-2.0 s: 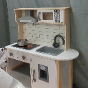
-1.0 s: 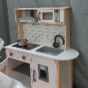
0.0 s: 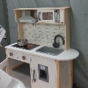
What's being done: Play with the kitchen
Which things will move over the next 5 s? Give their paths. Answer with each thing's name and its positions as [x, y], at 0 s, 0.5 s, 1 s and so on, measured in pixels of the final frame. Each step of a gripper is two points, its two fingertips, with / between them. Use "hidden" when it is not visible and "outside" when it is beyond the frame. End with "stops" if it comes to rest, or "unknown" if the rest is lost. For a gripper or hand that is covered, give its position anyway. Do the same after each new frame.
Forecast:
white robot gripper: [5, 38]/[2, 46] [9, 37]/[5, 44] [14, 36]/[9, 43] [16, 35]/[12, 42] [18, 35]/[13, 42] [19, 36]/[14, 42] [20, 36]/[16, 42] [21, 37]/[17, 43] [22, 39]/[18, 44] stops

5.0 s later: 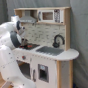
small steel pot: [23, 42] [23, 42] [23, 42] [23, 42] [22, 43] [22, 43] [22, 43] [22, 42] [22, 41] [21, 41] [16, 42]
white robot gripper: [23, 39]/[19, 44] [23, 39]/[18, 44] [22, 39]/[18, 44] [22, 40]/[18, 44] [22, 41]/[19, 44] [21, 41]/[19, 44] [20, 42]/[20, 43] [20, 41]/[19, 42] [20, 40]/[19, 41] [20, 40]/[19, 40] [15, 41]/[14, 41]

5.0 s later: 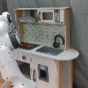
white robot gripper: [15, 41]/[14, 41] [13, 41]/[12, 42] [12, 42]/[12, 42] [12, 43]/[11, 43] [13, 43]/[12, 44] [13, 44]/[13, 45] [15, 44]/[14, 45] [17, 44]/[16, 45] [18, 44]/[18, 44] [20, 44]/[20, 45] [23, 44]/[22, 45]

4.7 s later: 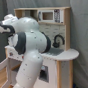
white robot gripper: [21, 44]/[20, 45] [24, 45]/[23, 45] [30, 45]/[29, 46] [36, 45]/[35, 46] [41, 46]/[40, 47] [43, 48]/[43, 49] [45, 50]/[44, 50] [46, 50]/[45, 51] [47, 49]/[44, 51] [47, 48]/[43, 52] [48, 47]/[43, 51]

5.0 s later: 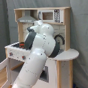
white robot gripper: [48, 47]/[43, 51] [43, 43]/[38, 47] [39, 40]/[34, 44] [35, 38]/[30, 42] [32, 36]/[27, 41] [28, 35]/[24, 40] [25, 34]/[21, 40] [22, 32]/[18, 39] [19, 31]/[16, 38] [18, 29]/[15, 36] [17, 27]/[15, 35]

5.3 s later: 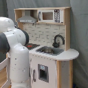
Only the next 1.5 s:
white robot gripper: [16, 26]/[14, 34] [12, 25]/[11, 33] [9, 24]/[8, 32] [7, 23]/[6, 31]

